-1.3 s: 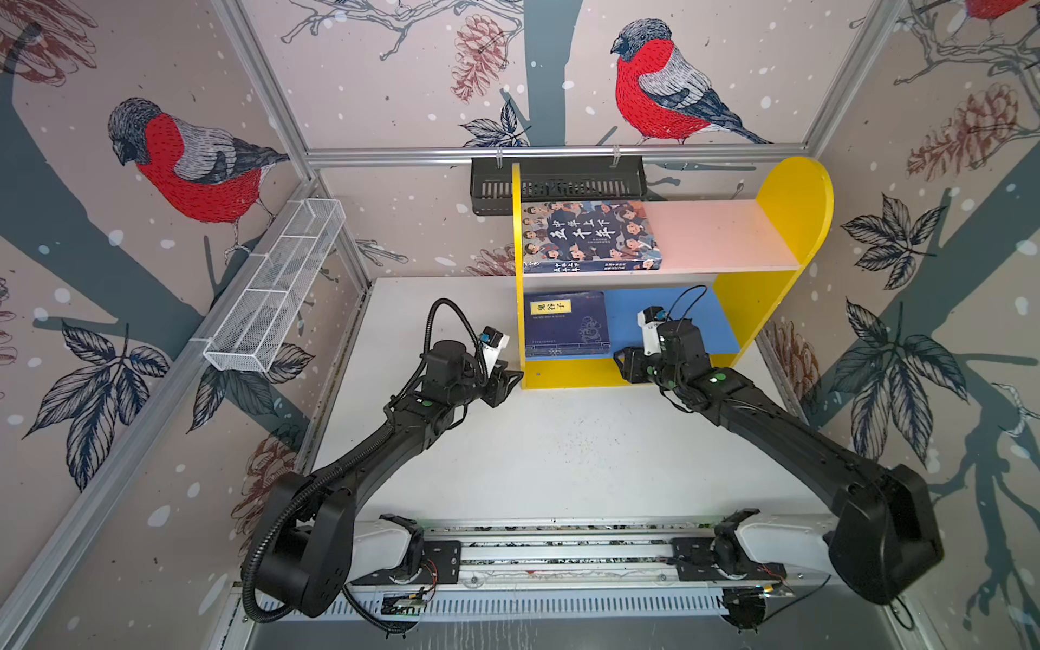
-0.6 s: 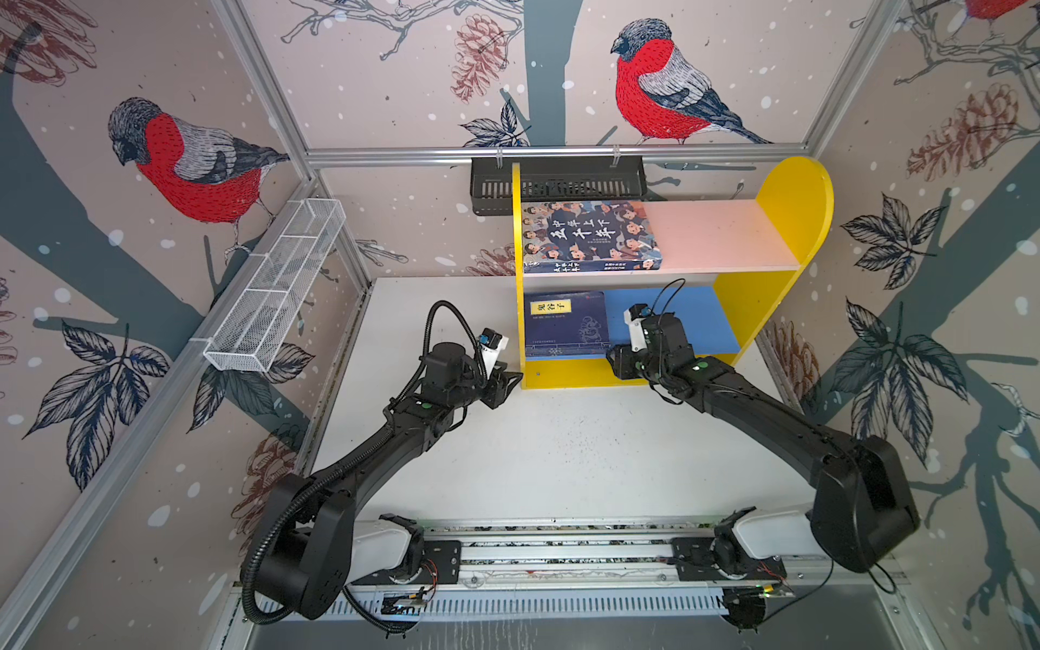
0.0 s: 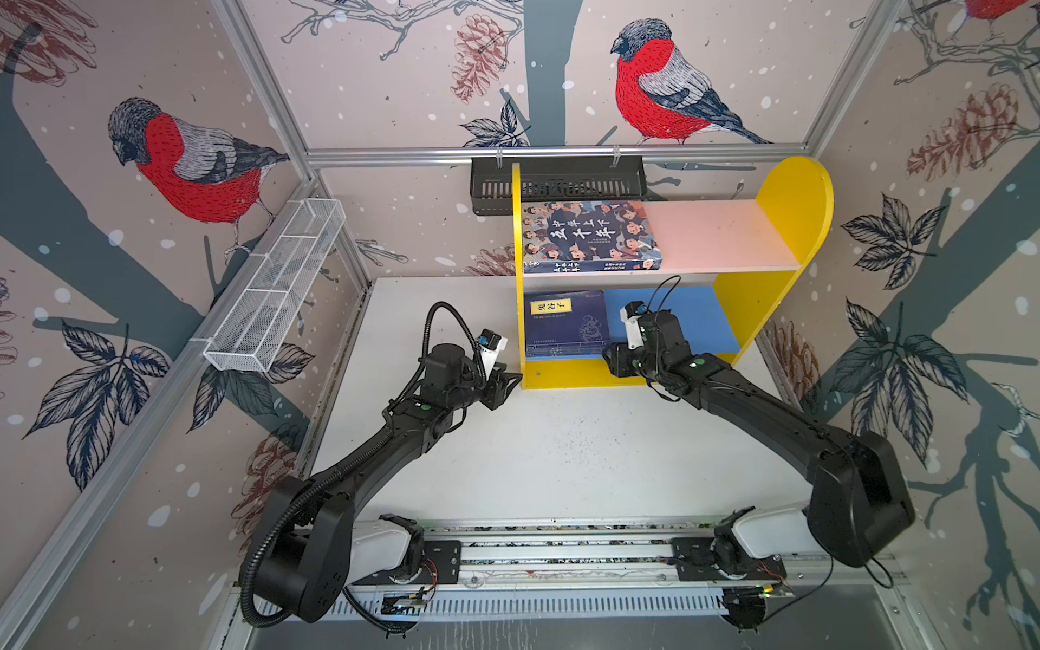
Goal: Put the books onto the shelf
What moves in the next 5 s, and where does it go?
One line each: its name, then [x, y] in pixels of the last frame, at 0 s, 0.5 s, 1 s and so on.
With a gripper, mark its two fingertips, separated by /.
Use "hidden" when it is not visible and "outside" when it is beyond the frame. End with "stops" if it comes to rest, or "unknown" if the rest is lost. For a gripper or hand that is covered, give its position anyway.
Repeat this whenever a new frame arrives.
robot's left gripper: [507, 367]/[521, 376] [507, 365]/[521, 374] [484, 355]/[508, 367] [448, 373]/[482, 381] [409, 380]/[445, 376] [414, 368]/[449, 369] [403, 368]/[441, 372] [405, 387]/[442, 387] [405, 378]/[442, 378] stops
robot's right gripper: [603, 353]/[621, 352] [603, 354]/[623, 352] [617, 370]/[640, 367] [649, 381]/[689, 380] [685, 380]/[729, 388] [716, 380]/[759, 395] [713, 368]/[754, 379] [699, 377]/[738, 386] [693, 358]/[733, 363] stops

